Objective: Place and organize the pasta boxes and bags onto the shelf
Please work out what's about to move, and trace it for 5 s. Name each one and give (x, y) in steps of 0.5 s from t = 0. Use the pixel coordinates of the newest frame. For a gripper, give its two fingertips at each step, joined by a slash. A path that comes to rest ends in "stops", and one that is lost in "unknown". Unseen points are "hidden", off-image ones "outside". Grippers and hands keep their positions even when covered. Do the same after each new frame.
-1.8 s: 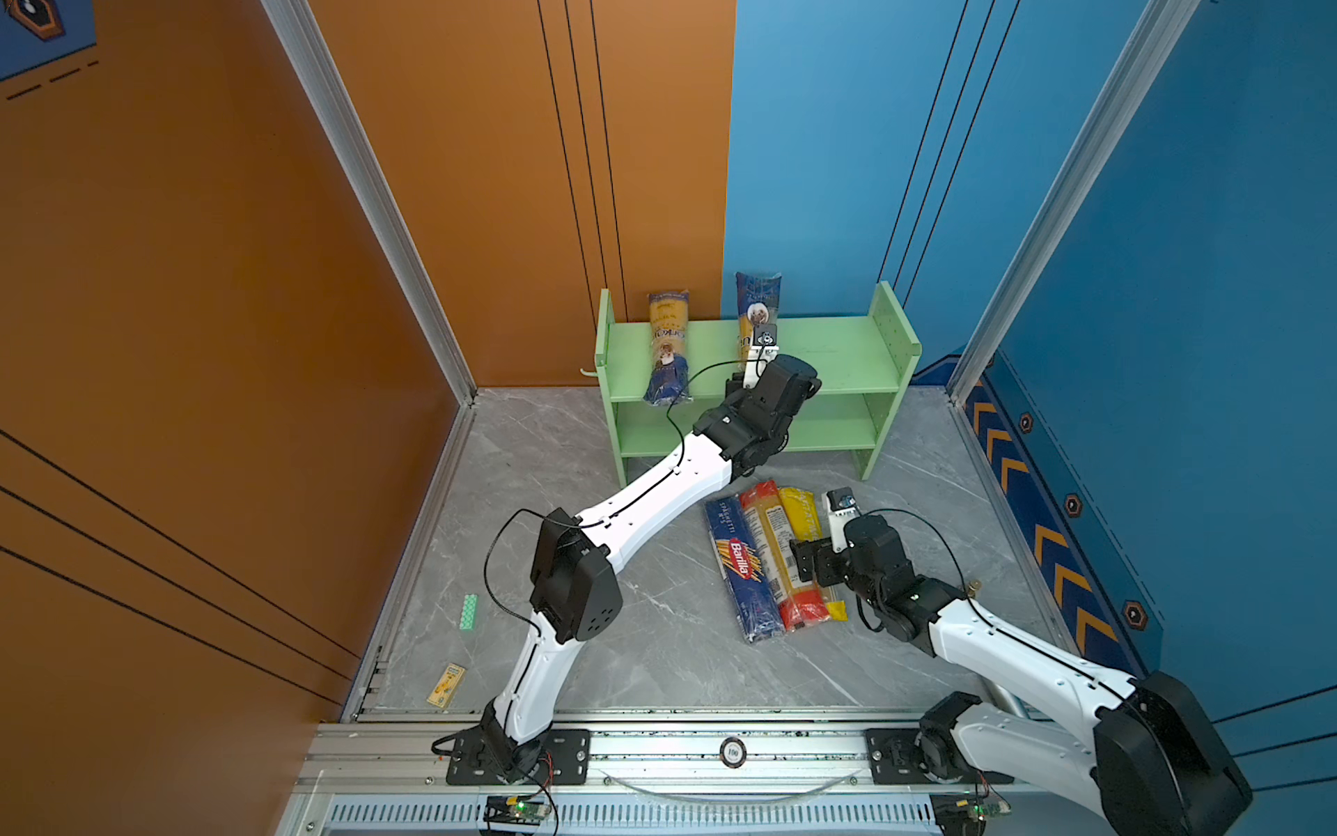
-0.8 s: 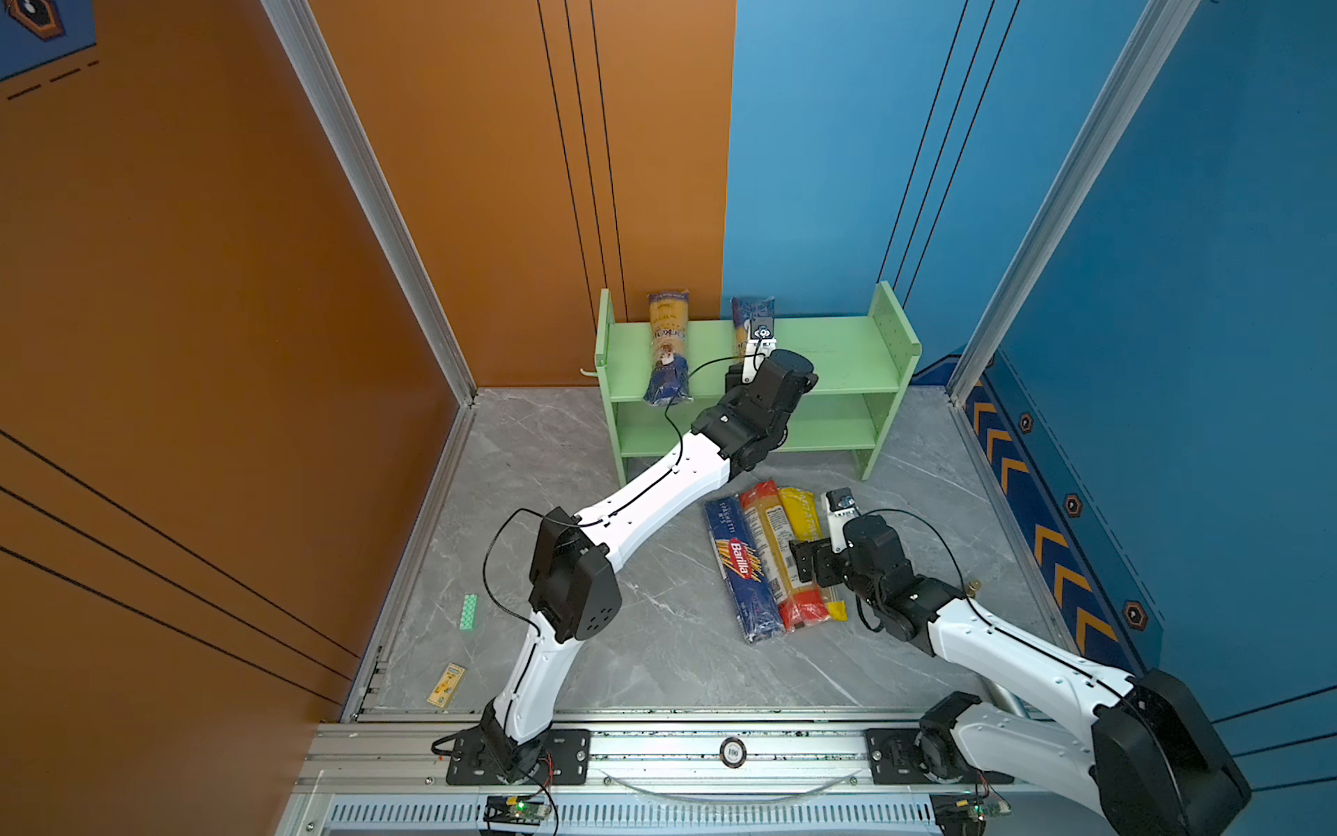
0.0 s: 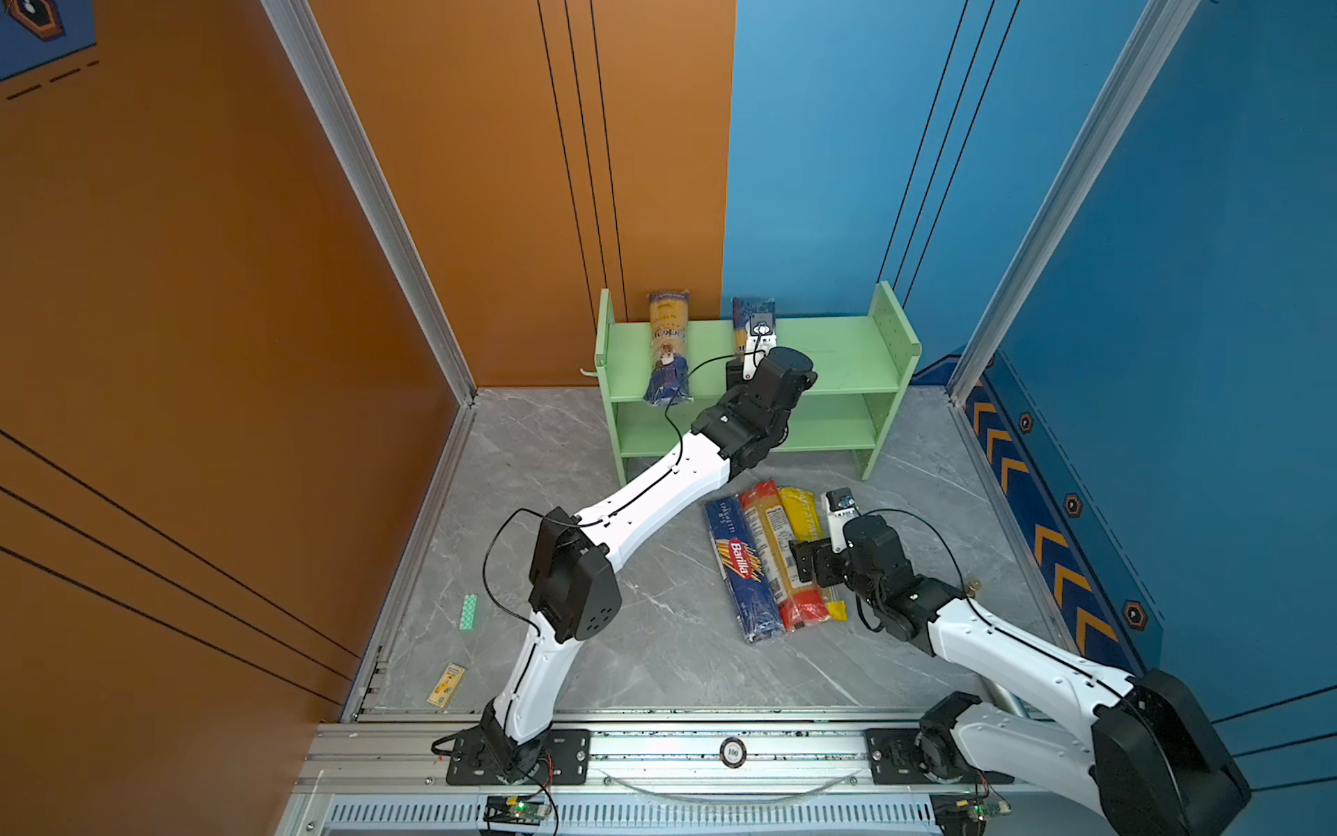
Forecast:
robot's left gripper: (740, 359)/(776, 358) (736, 359)/(780, 358) (730, 354)/(781, 352) (727, 349)/(791, 350) (699, 376)/(764, 379) (641, 432)/(705, 436) (630, 479)/(689, 487) (617, 503)/(674, 507) (615, 517)/(670, 519) stops
robot's right gripper: (793, 544)/(843, 531) (793, 544)/(843, 531) (793, 544)/(843, 531) (794, 542)/(844, 530) (792, 545)/(843, 530) (782, 549)/(833, 530) (759, 573)/(808, 546) (740, 585)/(789, 558) (771, 571)/(825, 553) (776, 584)/(827, 565) (762, 579)/(811, 560)

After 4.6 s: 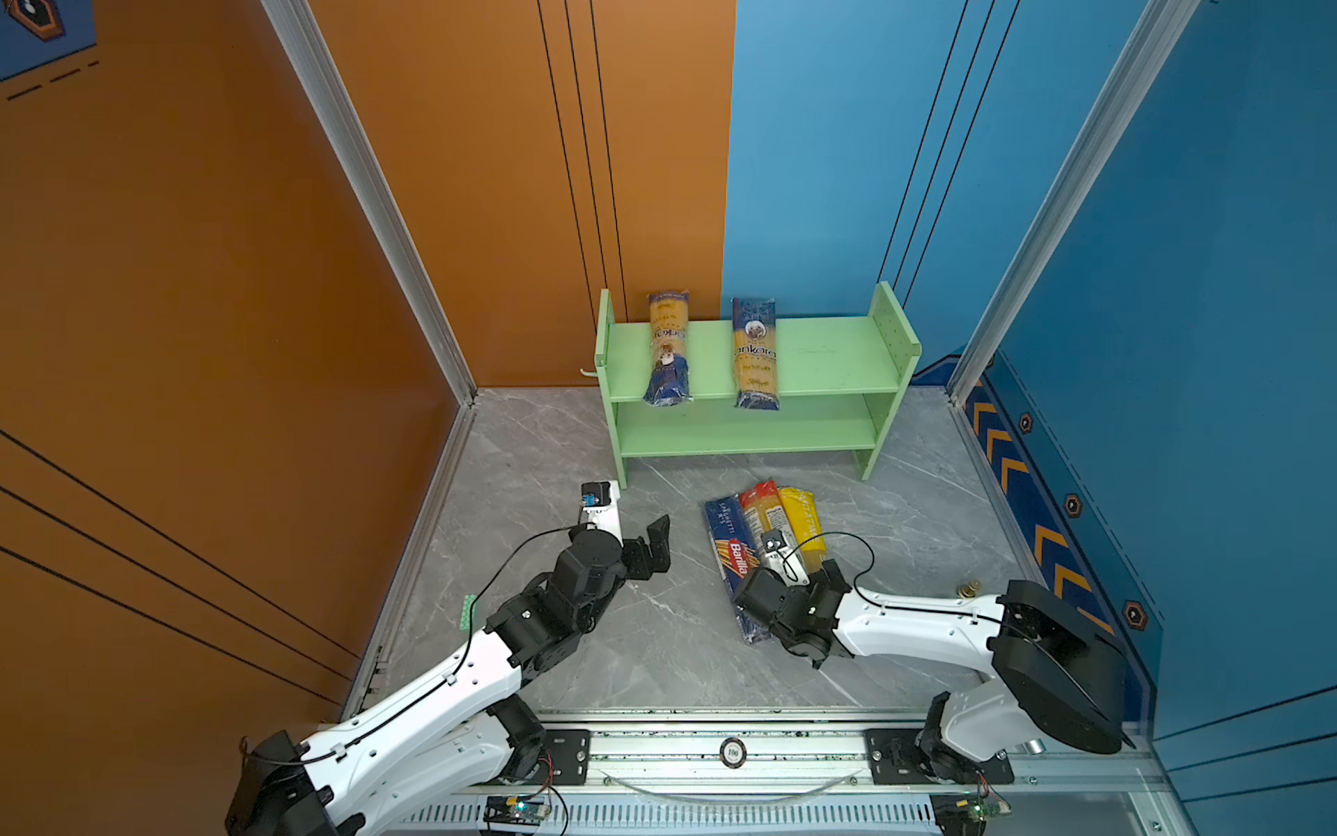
robot's right gripper: (775, 585)/(825, 566) (758, 578)/(807, 559) (748, 565)/(803, 546) (722, 609)/(776, 584) (708, 629)/(760, 602) (711, 641)/(760, 611) (712, 633)/(760, 605) (707, 627)/(755, 601) (702, 618)/(750, 594) (707, 610)/(756, 594) (709, 609)/(754, 599)

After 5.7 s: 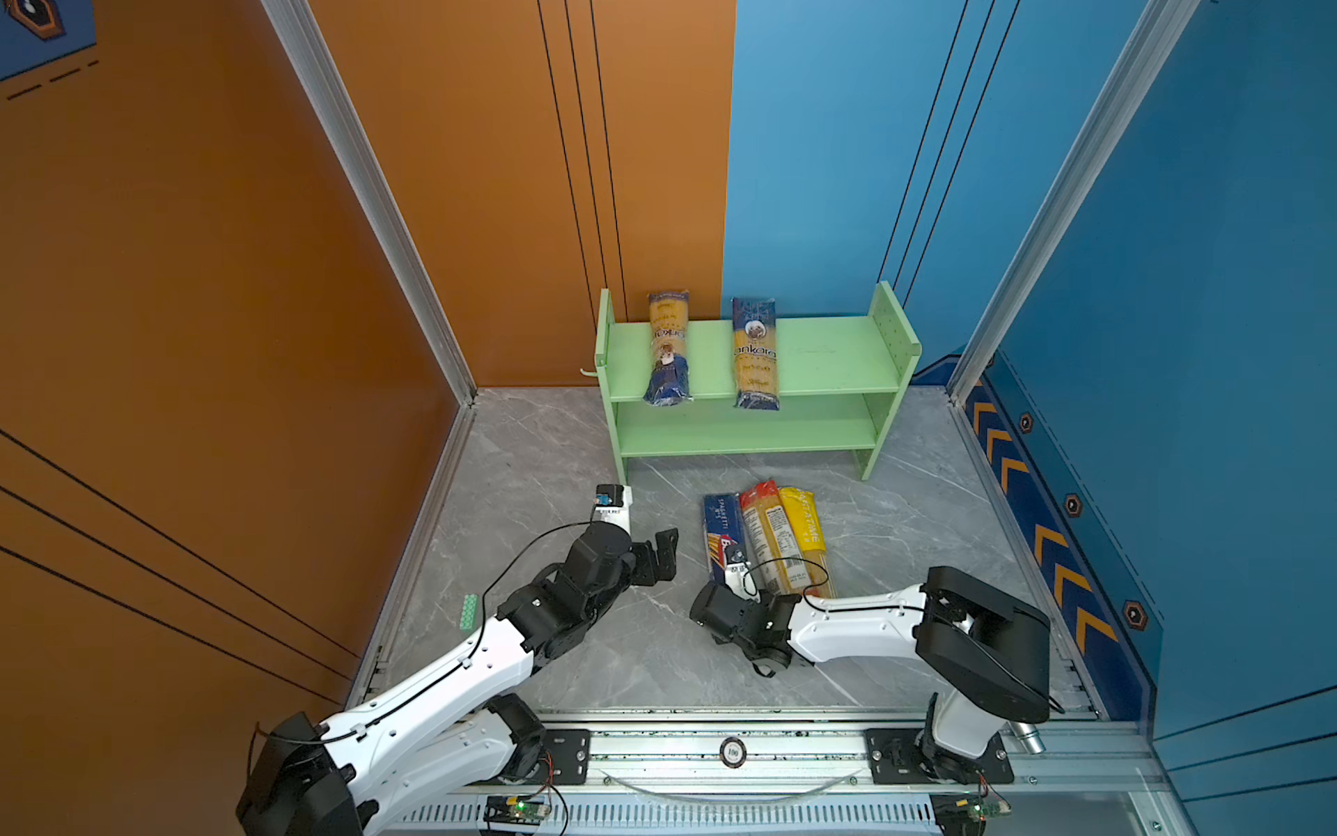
blue Barilla pasta box: (729, 564) (729, 558) (729, 558) (732, 560) (737, 558) (748, 556) (769, 537) (808, 504) (850, 470) (874, 431) (882, 408)
robot's right gripper: (717, 604)/(749, 599) (725, 597)/(741, 594) (727, 596)/(743, 593) (732, 598)/(748, 593) (741, 593)/(756, 588) (754, 589)/(769, 583) (777, 572)/(793, 566) (819, 552)/(837, 547) (859, 527)/(879, 523) (884, 493)/(905, 490) (885, 467)/(907, 465)

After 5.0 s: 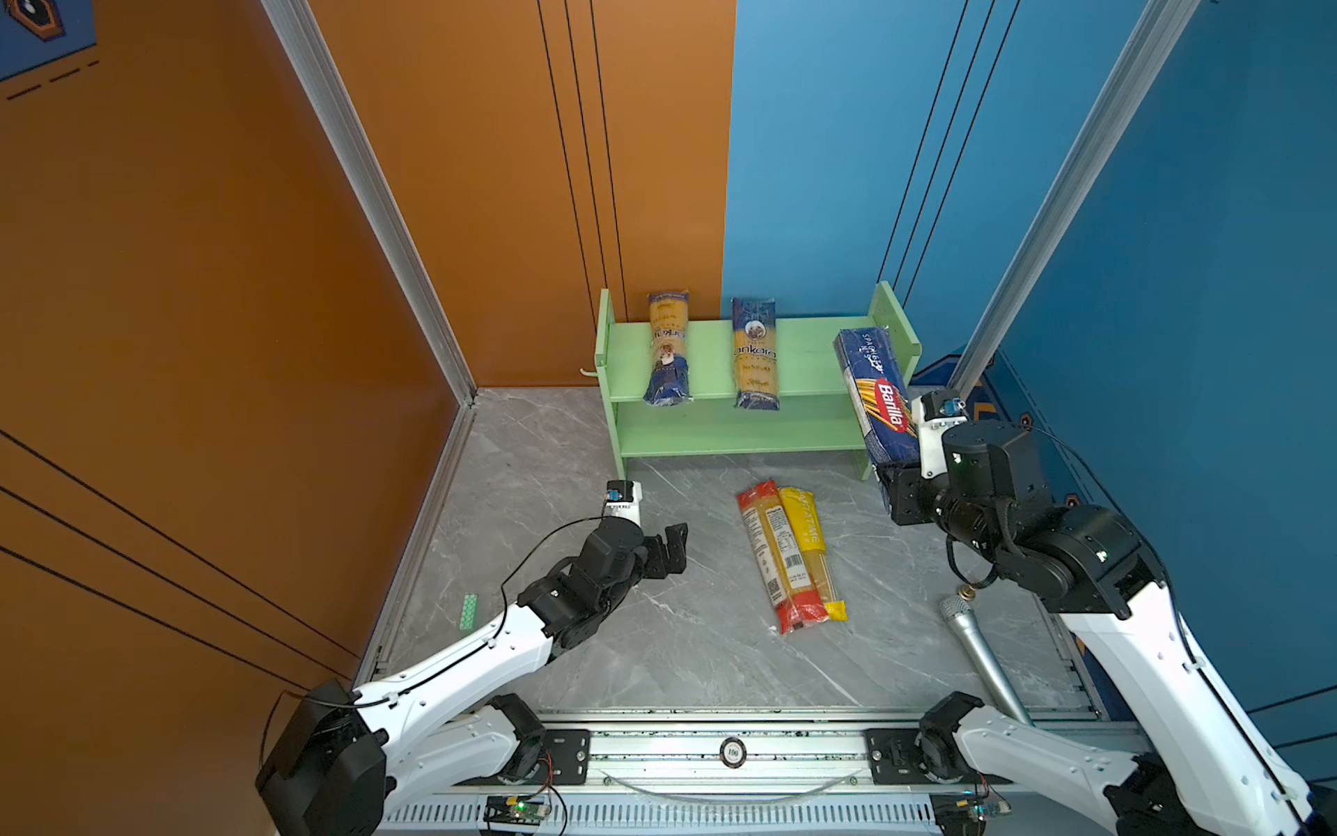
blue Barilla pasta box: (882, 408) (885, 385) (884, 364) (872, 328) (849, 300) (841, 300) (840, 304) (840, 309) (840, 313) stops
robot's right gripper: (885, 467)/(907, 465) (888, 444)/(908, 443) (885, 423)/(905, 422) (872, 387)/(892, 386) (847, 353)/(866, 353) (837, 350)/(855, 350) (838, 350)/(857, 350) (837, 355)/(854, 355) stops

